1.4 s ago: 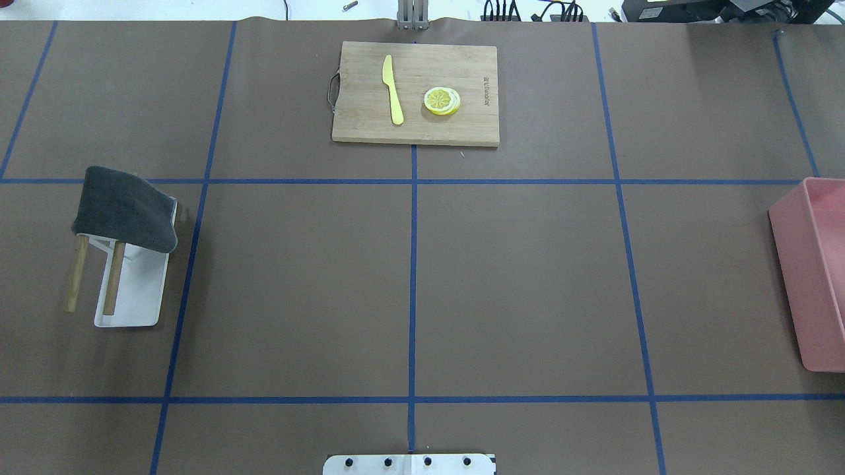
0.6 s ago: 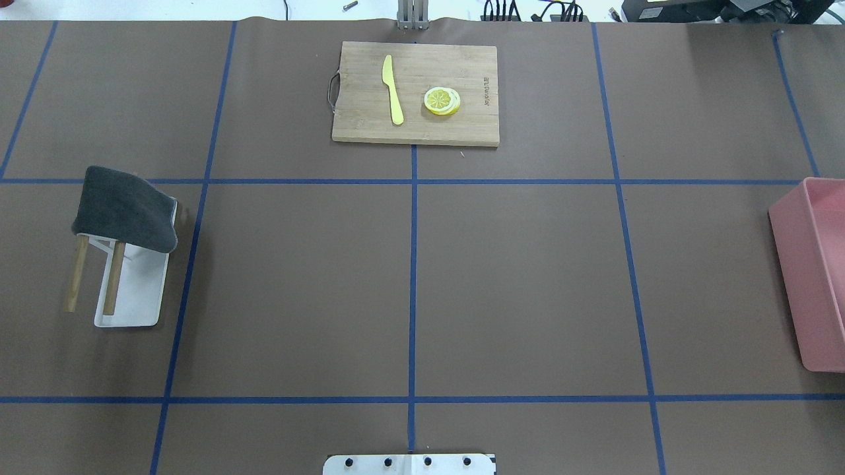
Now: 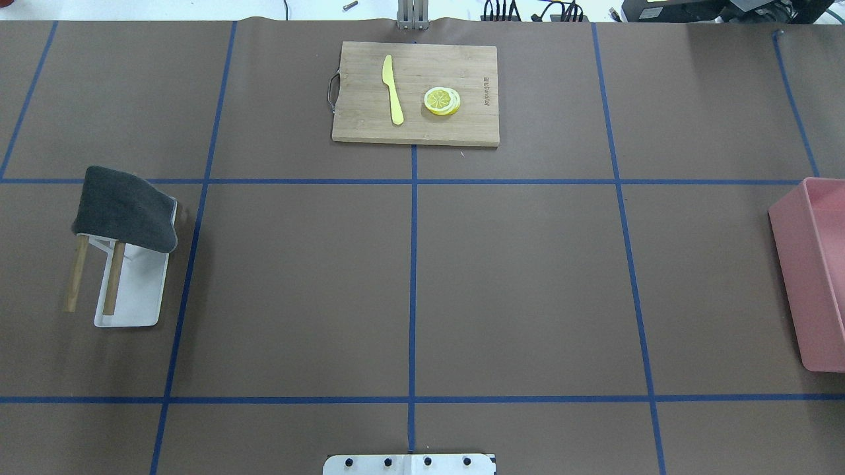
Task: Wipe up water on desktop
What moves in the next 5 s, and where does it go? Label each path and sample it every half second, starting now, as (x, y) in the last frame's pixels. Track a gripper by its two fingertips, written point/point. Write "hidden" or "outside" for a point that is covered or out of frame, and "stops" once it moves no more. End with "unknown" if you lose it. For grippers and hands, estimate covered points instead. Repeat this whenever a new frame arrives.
robot's left gripper: outside outside outside outside outside outside/(39, 157) (36, 190)/(79, 175) (58, 195)/(99, 182) (69, 200)/(102, 191) (79, 205)/(106, 198) (91, 205)/(99, 202)

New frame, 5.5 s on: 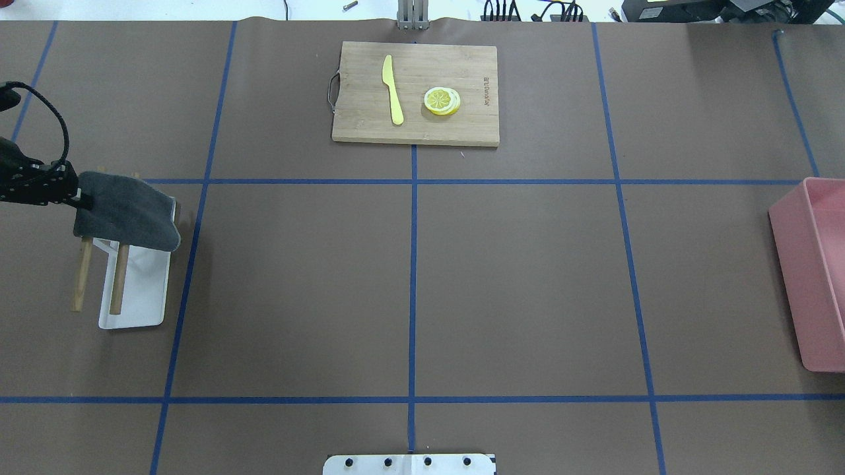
dark gray cloth: (125, 211) (106, 191) (97, 155) (132, 123) (210, 113) (315, 136) (386, 165) (419, 185) (438, 199) (457, 213) (471, 224)
robot's left gripper: (94, 206)/(95, 206) (70, 186)/(71, 185) (56, 136)/(57, 135) (101, 83)/(102, 81) (230, 81)/(232, 79) (306, 104)/(307, 102) (366, 132)/(367, 131) (401, 155)/(402, 153) (431, 169)/(432, 167) (450, 187)/(451, 185) (455, 196)/(456, 194)
robot's right gripper: outside outside outside outside (823, 139)/outside (717, 144)/(755, 128) (590, 179)/(622, 153) (490, 217)/(525, 185) (478, 223)/(514, 190) (475, 229)/(508, 198) (479, 223)/(494, 208)

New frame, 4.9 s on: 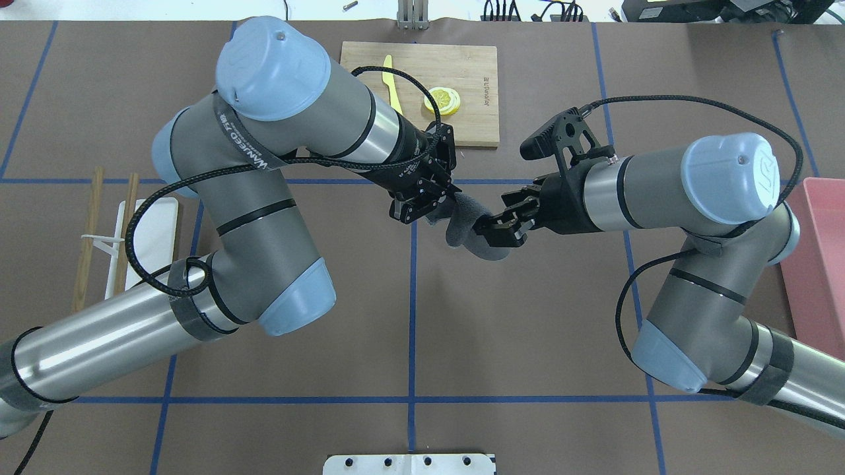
dark gray cloth: (471, 224) (472, 223) (474, 222) (499, 215) (586, 192) (656, 181) (703, 180) (696, 206) (683, 229) (630, 335) (620, 346)
robot's left gripper: (455, 195)/(456, 194) (457, 195)/(458, 193) (454, 200)/(459, 191) (422, 209)/(452, 155) (336, 168)/(379, 123) (257, 132)/(310, 107) (136, 114)/(200, 112) outside/(41, 94) outside/(8, 91) outside outside
robot's right gripper: (478, 224)/(497, 207) (484, 218)/(488, 214) (485, 216)/(487, 215) (507, 210)/(509, 209) (603, 181)/(604, 181) (689, 166)/(690, 165) (731, 163)/(732, 162) (700, 203)/(701, 202) (672, 264)/(673, 263) (625, 345)/(626, 344) (620, 351)/(621, 350)

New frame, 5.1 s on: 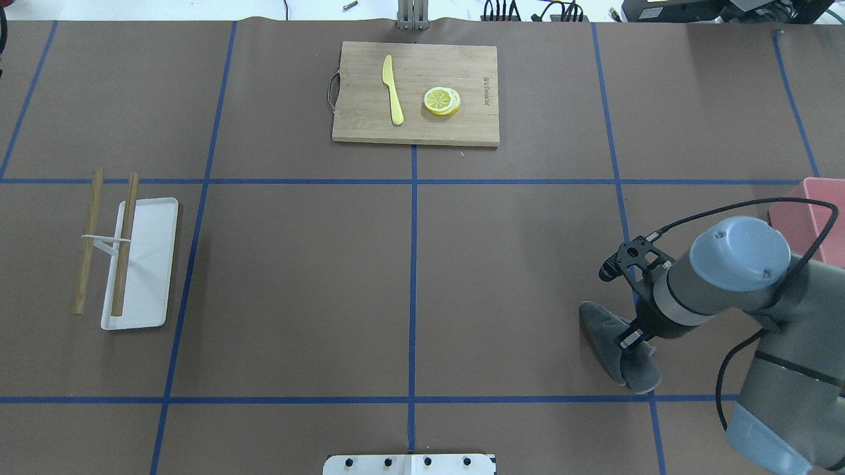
dark gray cloth: (619, 347) (648, 304) (676, 261) (672, 242) (621, 279) (601, 297) (608, 286) (624, 252) (660, 204) (716, 174) (771, 151)
robot's left gripper: outside outside/(3, 78) outside/(5, 78) outside/(4, 81) outside/(4, 82) outside/(6, 79) outside/(8, 77) outside/(10, 76) outside/(10, 77) outside/(1, 79) outside
robot's right gripper: (627, 341)/(628, 340) (683, 281)/(684, 280) (713, 224)/(714, 223) (679, 225)/(680, 224) (622, 266)/(623, 265) (585, 310)/(586, 310) (604, 285)/(605, 285) (636, 227)/(637, 226) (671, 179)/(672, 179) (724, 138)/(725, 137) (804, 139)/(805, 139)

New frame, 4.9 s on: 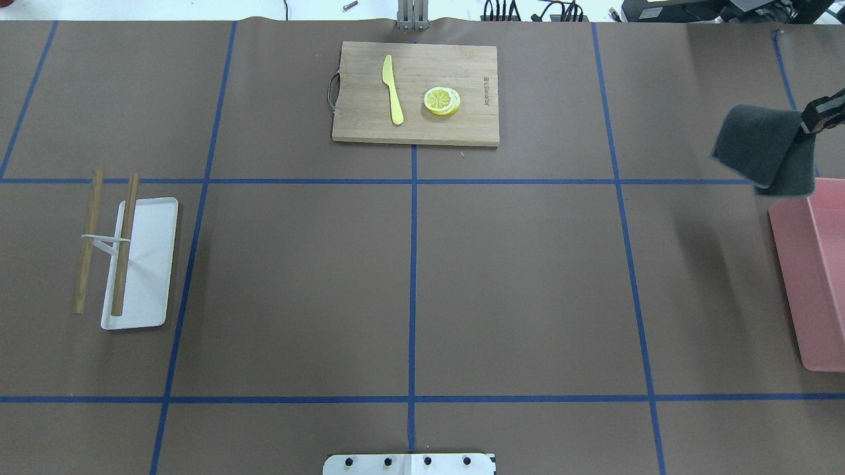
dark gray cloth: (766, 148) (811, 181) (842, 205) (838, 238) (836, 260) stops
robot's right gripper: (795, 138)/(796, 137) outside outside outside outside outside outside outside outside stops

